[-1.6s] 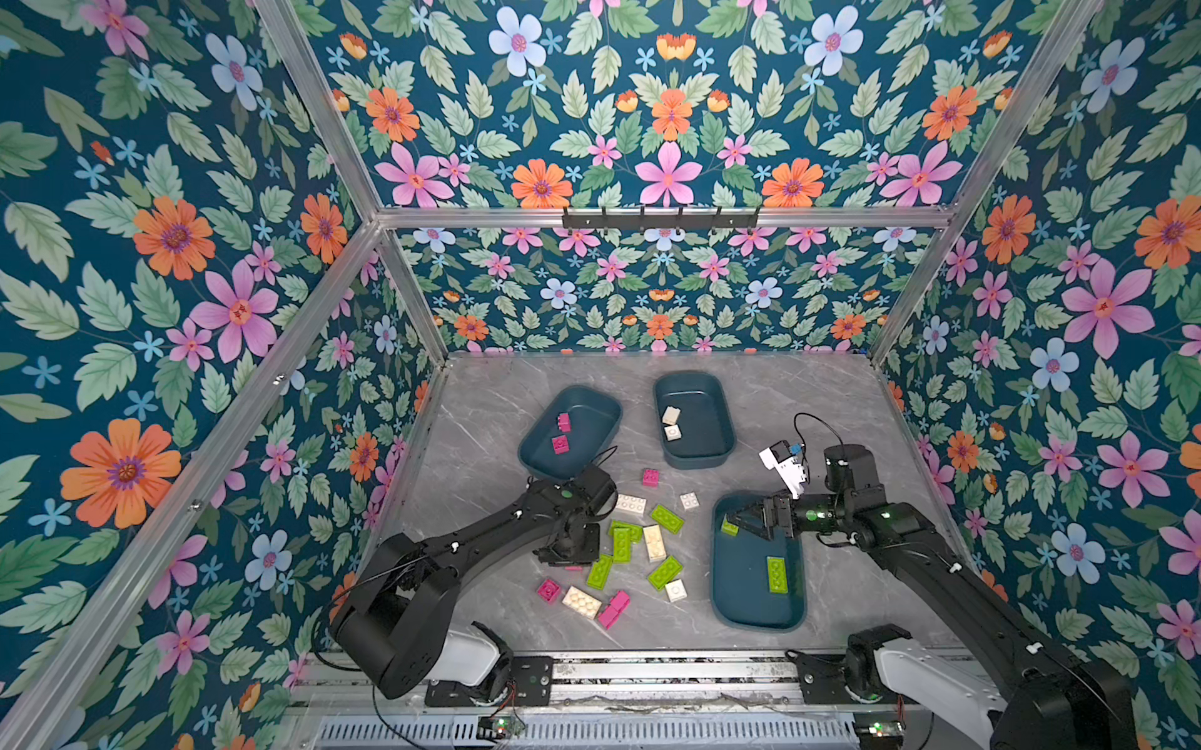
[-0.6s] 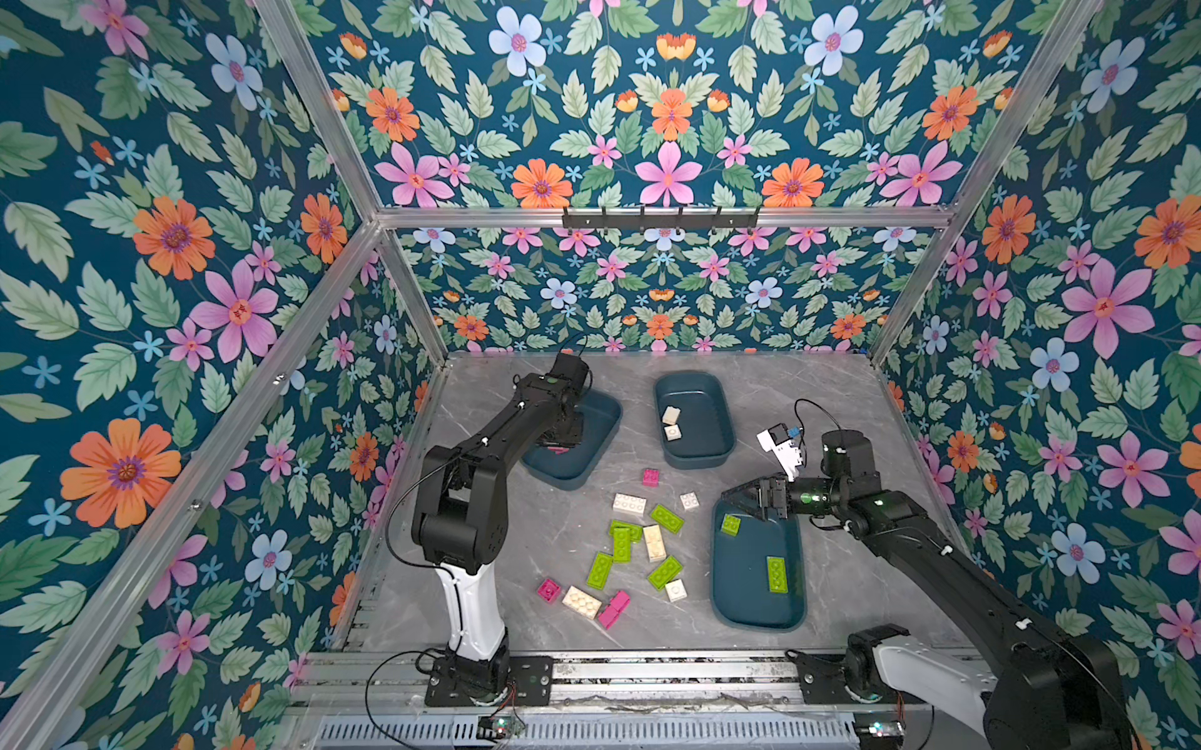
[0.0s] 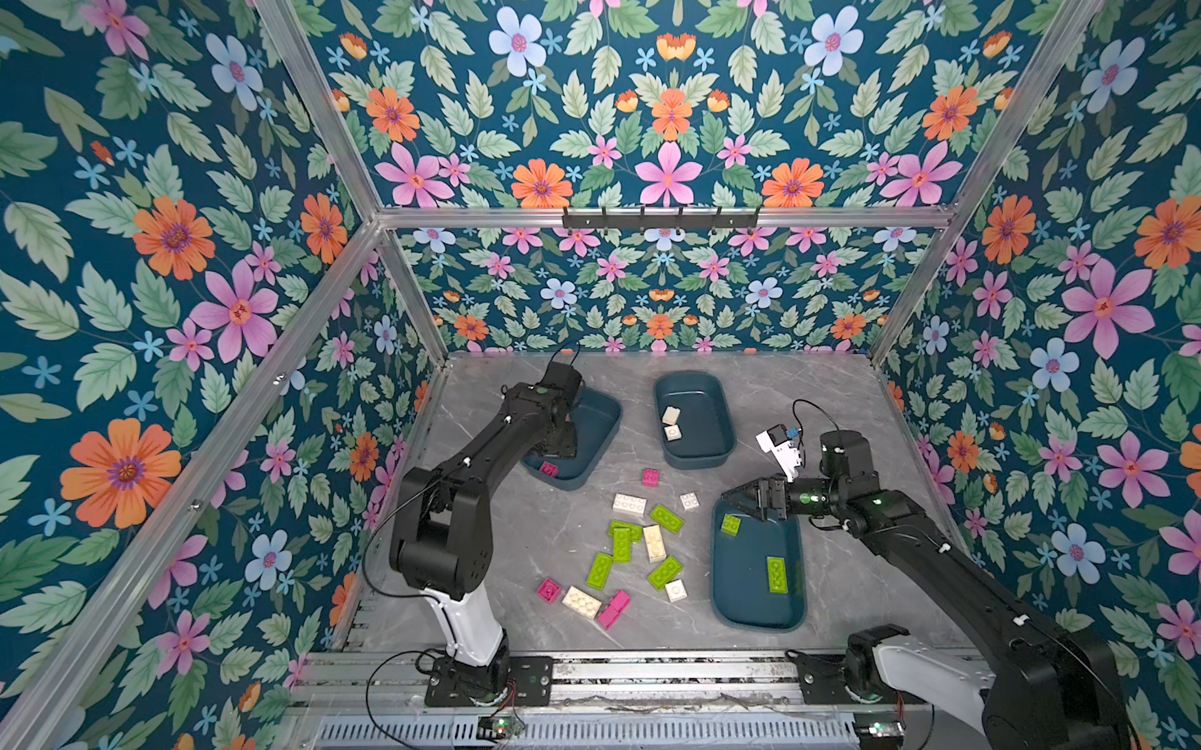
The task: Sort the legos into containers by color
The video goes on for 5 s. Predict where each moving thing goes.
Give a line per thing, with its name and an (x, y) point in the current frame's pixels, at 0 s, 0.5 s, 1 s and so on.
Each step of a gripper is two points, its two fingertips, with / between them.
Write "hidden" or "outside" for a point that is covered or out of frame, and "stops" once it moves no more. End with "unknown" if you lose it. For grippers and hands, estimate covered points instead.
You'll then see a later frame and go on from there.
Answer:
small pink lego brick: (548, 589) (549, 589) (549, 590) (551, 591) (556, 580) (558, 520) (554, 457) (554, 456) hidden (554, 452) (554, 452)
robot's left gripper: (531, 451)/(562, 452) (522, 532)/(556, 523) (528, 593)/(558, 574) (538, 594)/(554, 583) (548, 591)/(559, 583) (553, 511)/(566, 506) (547, 449)/(560, 447) (535, 444)/(561, 443) (547, 485)/(582, 483) (571, 558)/(609, 557) (581, 573)/(608, 574)

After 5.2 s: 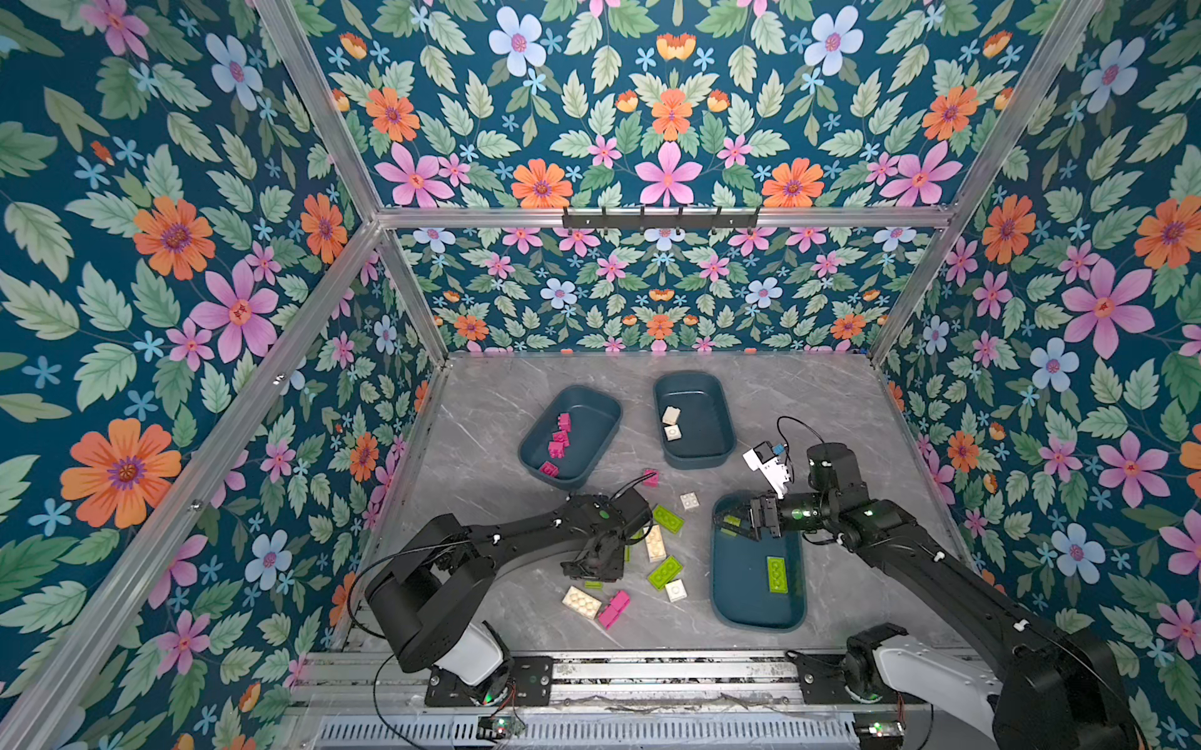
long green lego brick: (599, 570) (644, 557) (689, 544) (734, 531) (738, 551) stops
long white lego brick: (582, 602) (582, 602) (582, 602) (582, 602) (582, 602) (582, 602) (582, 602) (583, 603) (597, 561) (626, 495) (661, 442)
robot's left gripper: (585, 570)/(603, 572) (596, 545)/(611, 546) (669, 491)/(684, 493) (729, 522)/(744, 525) (697, 513)/(732, 517) (591, 559)/(630, 550) (559, 605)/(594, 583) (570, 610)/(594, 591) (589, 587)/(601, 578) (621, 477)/(635, 473) (671, 422)/(684, 422)
robot's right gripper: (714, 519)/(730, 512) (717, 510)/(734, 501) (736, 500)/(755, 493) (744, 507)/(767, 498) (745, 508)/(768, 497) (725, 518)/(743, 506) (706, 523)/(723, 509) (709, 526)/(728, 512) (712, 528)/(731, 514) (720, 507)/(742, 499) (724, 492)/(748, 486)

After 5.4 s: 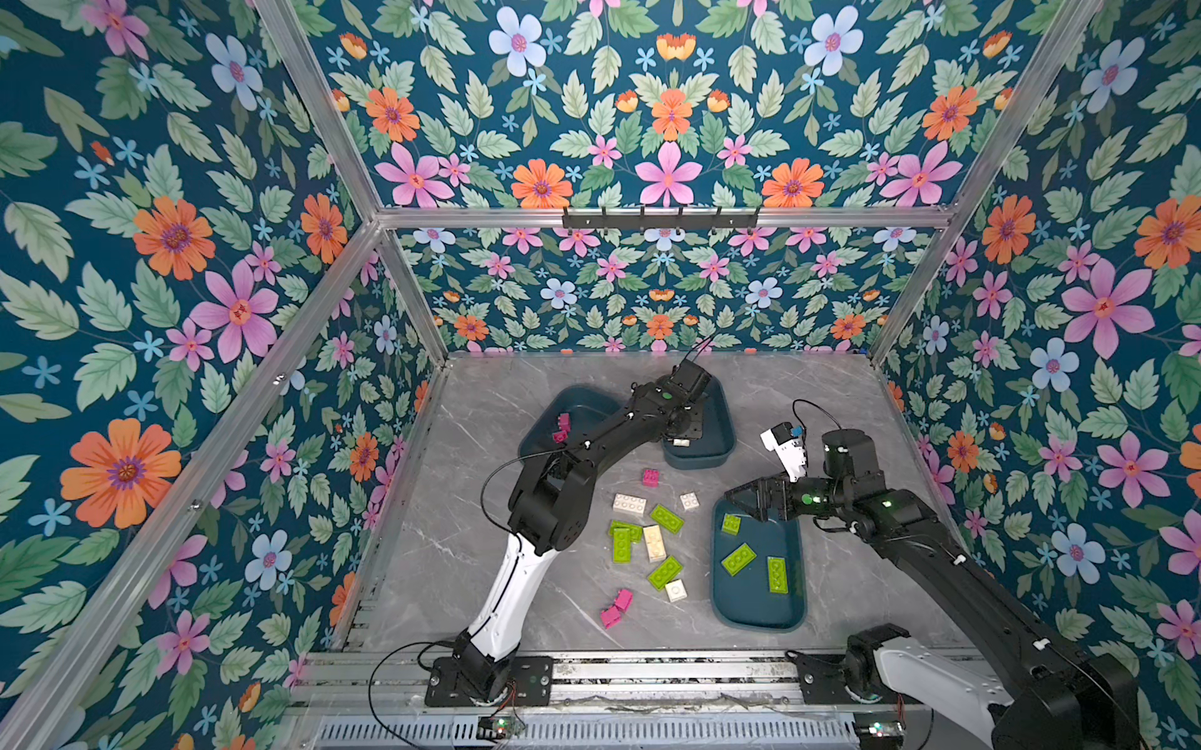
long white lego brick: (629, 504) (629, 504) (629, 504) (629, 504) hidden hidden hidden hidden hidden (689, 422) (689, 422)
robot's left gripper: (676, 426)/(692, 426) (656, 428)/(690, 430) (618, 489)/(651, 480) (623, 510)/(648, 490) (625, 514)/(641, 499) (627, 496)/(637, 488) (660, 425)/(673, 423) (686, 418)/(699, 419) (686, 409)/(698, 410) (673, 401)/(702, 401) (643, 462)/(677, 461)

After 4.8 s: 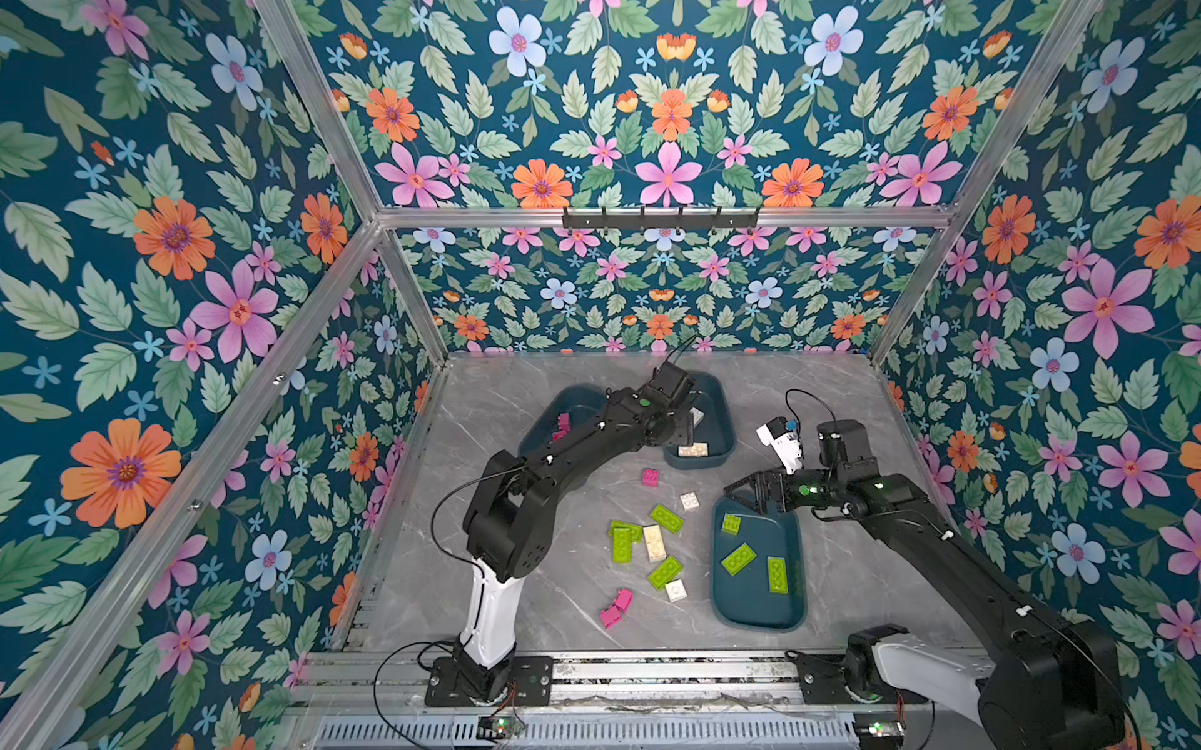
long green lego brick: (621, 546) (621, 546) hidden hidden hidden hidden hidden (726, 553) stops
robot's left gripper: (653, 433)/(686, 433) (627, 509)/(661, 508) (607, 557)/(636, 556) (614, 555)/(631, 555) (631, 528)/(644, 528) (698, 524)/(711, 526) (723, 539)/(736, 541) (709, 524)/(738, 528) (640, 530)/(676, 521) (617, 546)/(639, 518) (617, 541)/(633, 516)
robot's right gripper: (725, 491)/(749, 484) (724, 495)/(746, 489) (724, 505)/(745, 499) (725, 505)/(746, 499) (725, 504)/(746, 497) (737, 499)/(761, 491) (746, 508)/(772, 498) (747, 510)/(773, 499) (740, 510)/(762, 501) stops

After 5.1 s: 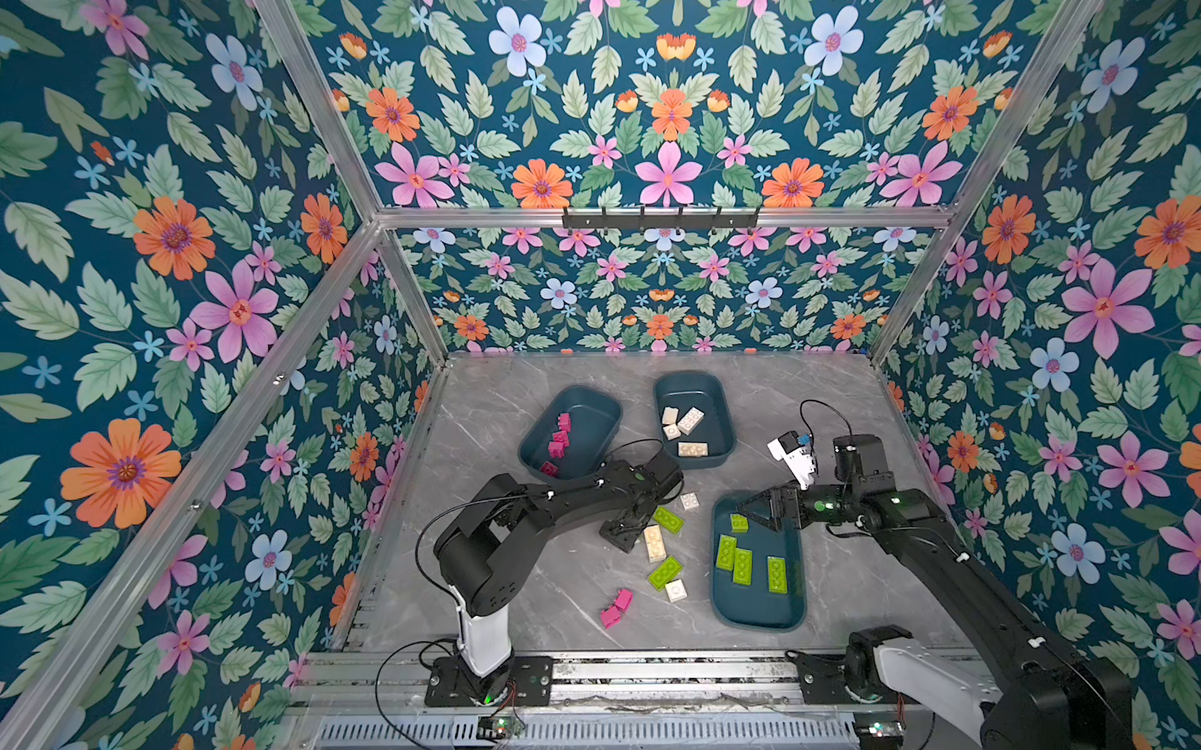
robot's left gripper: (619, 541)/(634, 517) (622, 532)/(629, 523) (638, 495)/(648, 488) (712, 487)/(725, 486) (740, 507)/(752, 507) (730, 502)/(757, 503) (654, 538)/(688, 543) (617, 578)/(647, 586) (615, 595)/(635, 600) (634, 581)/(645, 583) (609, 474)/(621, 476)
robot's right gripper: (736, 507)/(757, 500) (736, 506)/(756, 499) (737, 505)/(758, 497) (740, 507)/(762, 496) (743, 517)/(763, 502) (742, 518)/(760, 504) (735, 519)/(750, 506) (722, 533)/(736, 519) (722, 537)/(737, 523) (722, 537)/(738, 523) (719, 523)/(735, 510)

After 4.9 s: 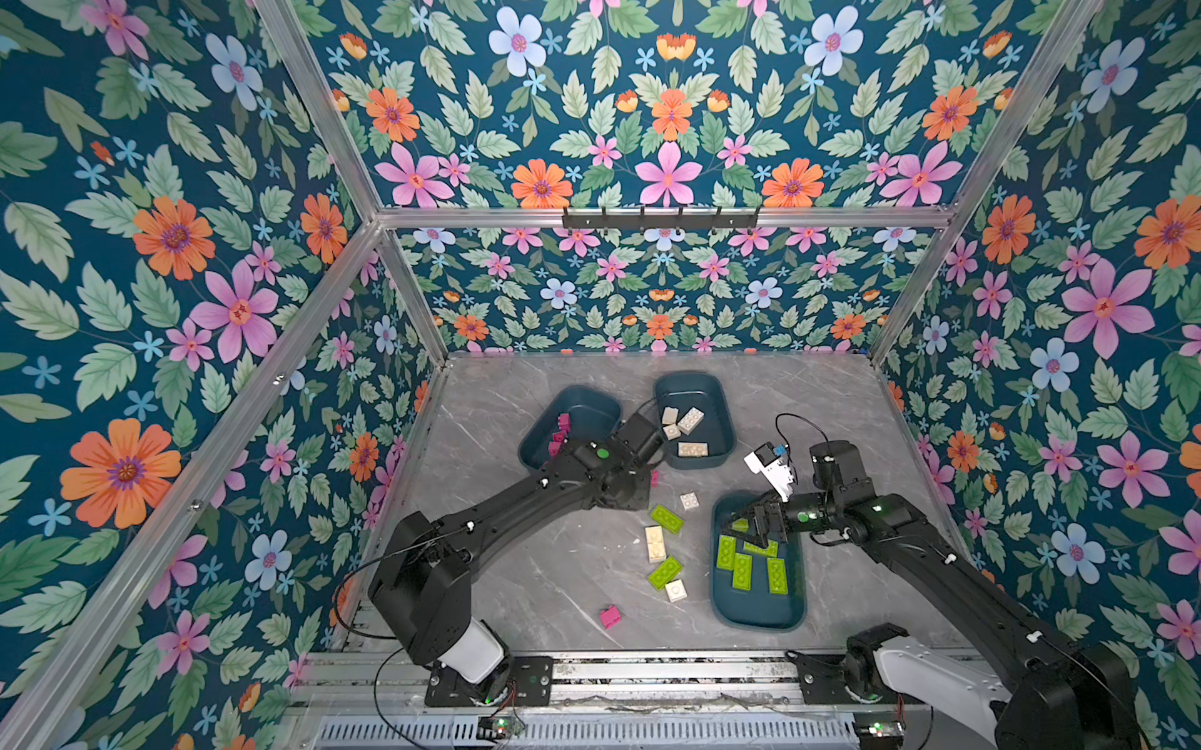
robot's left gripper: (622, 496)/(633, 497) (567, 440)/(578, 441) (543, 449)/(563, 452) (557, 479)/(591, 481) (581, 555)/(621, 561) (595, 604)/(631, 617) (586, 606)/(613, 618) (583, 609)/(608, 617) (601, 606)/(611, 609) (596, 491)/(607, 492) (546, 442)/(556, 443)
robot's right gripper: (719, 526)/(736, 513) (718, 518)/(734, 505) (715, 518)/(733, 507) (715, 519)/(732, 508) (716, 525)/(733, 514) (717, 527)/(734, 516) (718, 529)/(735, 518) (718, 531)/(736, 521) (718, 531)/(736, 520) (715, 515)/(732, 505) (711, 501)/(728, 492)

